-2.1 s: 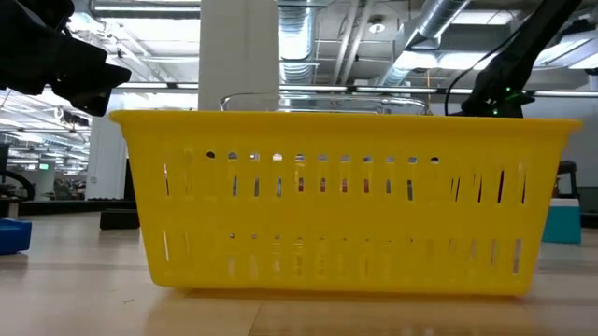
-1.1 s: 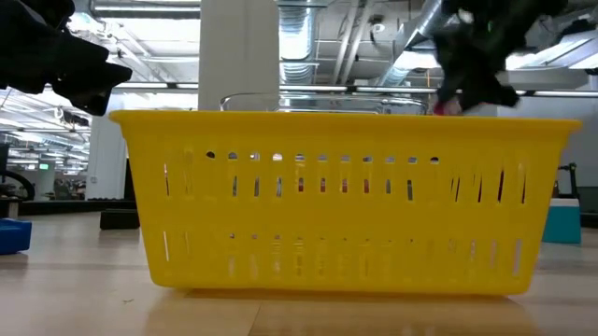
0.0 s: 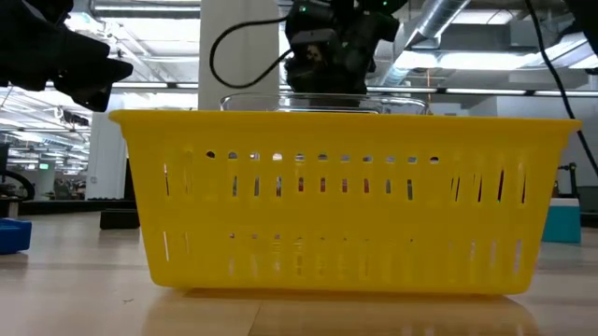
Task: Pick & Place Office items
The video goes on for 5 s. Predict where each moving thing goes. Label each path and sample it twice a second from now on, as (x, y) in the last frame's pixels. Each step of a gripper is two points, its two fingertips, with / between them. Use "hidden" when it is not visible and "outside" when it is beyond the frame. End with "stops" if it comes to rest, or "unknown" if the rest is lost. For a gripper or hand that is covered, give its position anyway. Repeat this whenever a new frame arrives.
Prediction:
robot's right gripper: (313, 138)/(321, 148) (295, 119)/(302, 134) (282, 139)/(291, 154) (277, 139)/(289, 160) (278, 116)/(288, 138) (388, 67)/(394, 83) (482, 72)/(496, 80) (525, 152)/(551, 144) (535, 191)/(564, 186) (532, 220)/(567, 224) (540, 224)/(560, 225)

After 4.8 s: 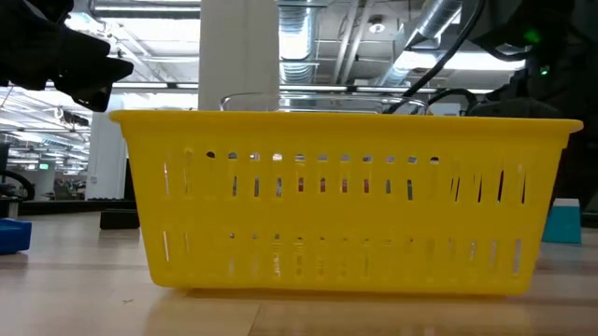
teal and white eraser: (557, 221) (544, 217) (436, 119) (351, 111) hidden hidden hidden hidden hidden hidden hidden
robot's left gripper: (131, 68)/(109, 51) (131, 68)/(109, 51) (131, 68)/(109, 52) (131, 68)/(109, 52) (131, 71)/(109, 55) (130, 73)/(109, 57) (130, 73)/(109, 57) (129, 87)/(107, 72) (135, 105)/(120, 93) (148, 86)/(139, 76) (164, 80)/(158, 74)
robot's right gripper: (536, 223)/(564, 226) (527, 218)/(544, 220) (428, 119)/(441, 126) (329, 87)/(341, 104) (281, 129)/(295, 141) (270, 149)/(283, 158) (264, 138)/(287, 155) (355, 75)/(372, 86) (514, 43)/(546, 52) outside outside

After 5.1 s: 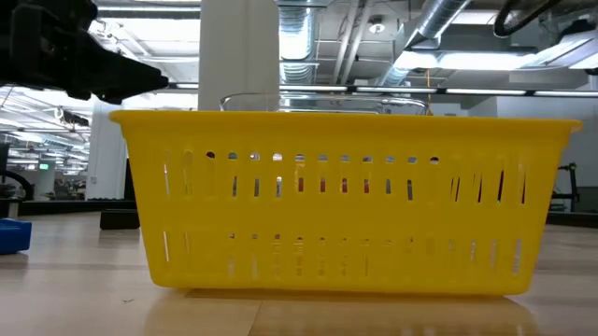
black and gray stamp: hidden hidden hidden hidden (579, 105) (460, 23) (417, 23) (400, 48) (384, 73) (365, 130) (340, 192)
robot's left gripper: (167, 81)/(161, 75) (174, 80)/(166, 73) (169, 75)/(157, 63) (161, 69)/(146, 56) (163, 81)/(150, 70) (166, 99)/(156, 91) (166, 101)/(155, 93) (166, 110)/(156, 102) stops
robot's right gripper: outside outside outside outside outside outside/(498, 13) outside/(475, 7) (429, 50)/(441, 72) (418, 57)/(434, 88) (400, 61)/(419, 99) outside/(574, 59)

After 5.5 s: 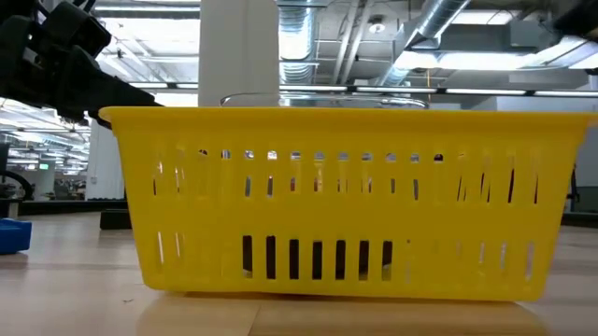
black and gray stamp: (316, 254) (316, 254) (316, 254) (316, 254) (314, 254) (314, 254) (308, 254) (294, 254) stops
red stamp: hidden hidden hidden hidden (476, 16) (366, 29) (381, 91) (409, 233) (415, 261) stops
yellow plastic basket: (347, 201) (347, 201) (347, 201) (347, 201) (333, 202) stops
robot's left gripper: (166, 111)/(156, 103) (162, 112)/(151, 103) (162, 110)/(150, 101) (162, 110)/(150, 101) (161, 110)/(150, 101) (161, 111)/(150, 101) (161, 111)/(150, 102) (141, 109)/(116, 95) (169, 98)/(151, 90) (105, 170)/(52, 180) (151, 197)/(96, 213)
robot's right gripper: outside outside outside outside outside/(433, 36) (404, 49)/(367, 74) (414, 40)/(368, 73) (575, 90)/(510, 109) outside/(551, 72) outside/(549, 11) (564, 16)/(526, 20)

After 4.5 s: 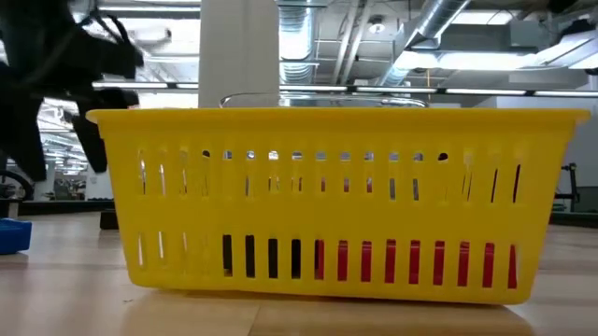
black and gray stamp: (292, 254) (292, 254) (292, 254) (292, 254) (292, 254) (292, 254) (292, 254) (292, 254) (287, 253) (280, 251) (278, 250)
red stamp: (415, 261) (415, 261) (415, 261) (415, 261) (415, 261) (415, 261) (415, 261) (415, 261) (406, 261) (391, 261) (388, 261)
flat black box: (129, 219) (129, 219) (129, 219) (128, 217) (122, 197) hidden (299, 2) (317, 7) (334, 77) (342, 188) (344, 210)
robot's left gripper: (105, 170)/(52, 180) (151, 197)/(96, 213) (154, 207)/(102, 216) (144, 224)/(100, 231) (158, 205)/(127, 203) (117, 45)/(43, 16) outside (372, 8)/outside (370, 29)/outside (213, 9)/outside (10, 164)/(9, 154)
robot's right gripper: outside/(549, 11) (564, 16)/(526, 20) outside/(553, 13) outside/(557, 10) outside/(560, 13) outside/(587, 7) outside outside outside outside outside

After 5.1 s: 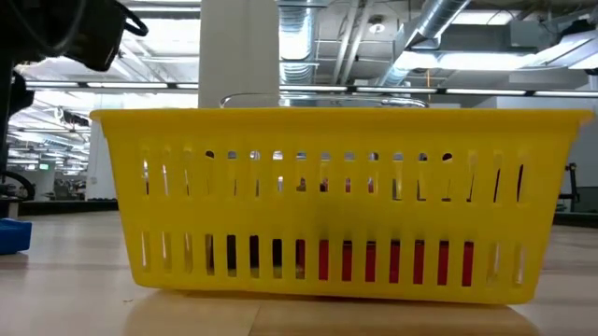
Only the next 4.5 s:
red stamp: (388, 261) (388, 261) (388, 261) (388, 261) (388, 261) (388, 261) (388, 261) (395, 261) (406, 261) (406, 261)
flat black box: (344, 210) (344, 210) (344, 210) (344, 210) (344, 210) (344, 210) (344, 210) (361, 217) (383, 226) (383, 226)
blue stamp pad: (6, 236) (9, 237) (37, 220) (58, 207) hidden hidden (267, 32) (263, 96) (256, 200) (256, 200)
robot's left gripper: outside outside outside (70, 187)/(82, 181) outside (245, 81)/(234, 45) (246, 76)/(233, 34) (268, 62)/(255, 5) outside (176, 48)/(169, 34)
robot's right gripper: outside outside outside outside outside outside outside outside outside (482, 27)/(482, 35)

